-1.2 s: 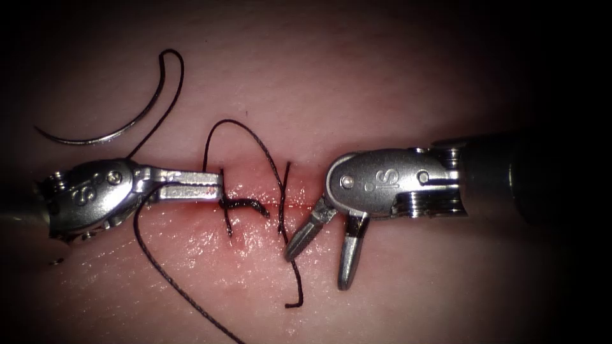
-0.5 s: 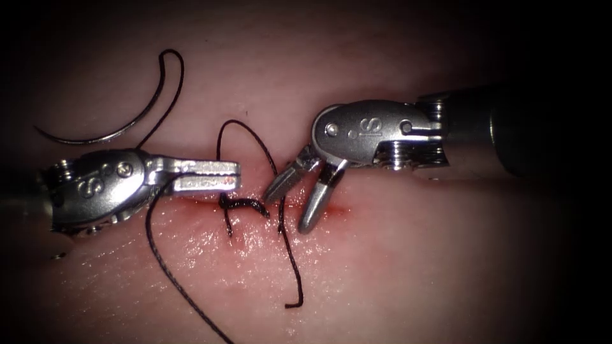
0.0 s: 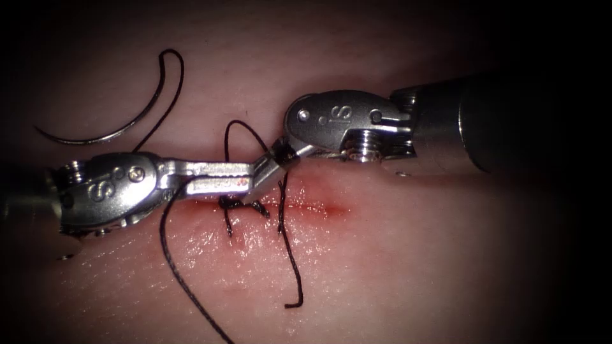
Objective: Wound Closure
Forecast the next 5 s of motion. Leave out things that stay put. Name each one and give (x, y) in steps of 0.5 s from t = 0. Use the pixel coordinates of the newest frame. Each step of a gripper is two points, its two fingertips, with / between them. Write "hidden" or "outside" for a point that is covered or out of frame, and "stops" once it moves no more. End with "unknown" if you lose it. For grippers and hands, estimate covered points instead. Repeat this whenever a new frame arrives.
black suture thread: (212, 189) (213, 193) (217, 192) (214, 192) (209, 191) (207, 192) (209, 193) (212, 194) (213, 196) (206, 202) (199, 208)
left gripper: (251, 170)/(251, 185) (264, 186)/(264, 200) (280, 179)/(282, 194) (276, 171)/(279, 185) (267, 165)/(271, 177) (265, 159)/(270, 171) (274, 157)/(279, 169) (284, 154)/(288, 166) (290, 160)/(294, 173) (287, 179)/(290, 193) (282, 197)/(284, 211)
right gripper: (240, 199)/(246, 203) (212, 175)/(217, 181) (197, 161)/(200, 169) (206, 150)/(209, 160) (220, 140)/(224, 151) (235, 145)/(240, 157) (250, 172)/(256, 183) (265, 200)/(273, 208) (269, 235)/(285, 246) (258, 258)/(295, 282) (248, 279)/(302, 309)

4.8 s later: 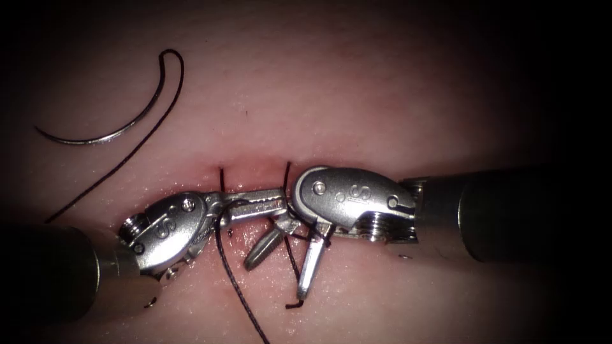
black suture thread: (201, 206) (197, 211) (196, 212) (189, 205) (182, 207) (178, 210) (176, 209) (176, 204) (178, 197) stops
left gripper: (283, 194)/(286, 207) (279, 200)/(282, 214) (273, 199)/(274, 212) (266, 202)/(268, 215) (265, 219)/(267, 230) (270, 242)/(271, 255) (283, 284)/(285, 298) (294, 323)/(295, 333) (306, 342)/(307, 343) outside outside
right gripper: (248, 268)/(300, 300) (253, 296)/(301, 319) (277, 322)/(288, 326) (282, 272)/(292, 277) (281, 255)/(291, 260) (282, 219)/(291, 223) (282, 197)/(291, 202) (279, 175)/(288, 181) (273, 145)/(281, 153) (269, 146)/(277, 154) (266, 144)/(275, 152)

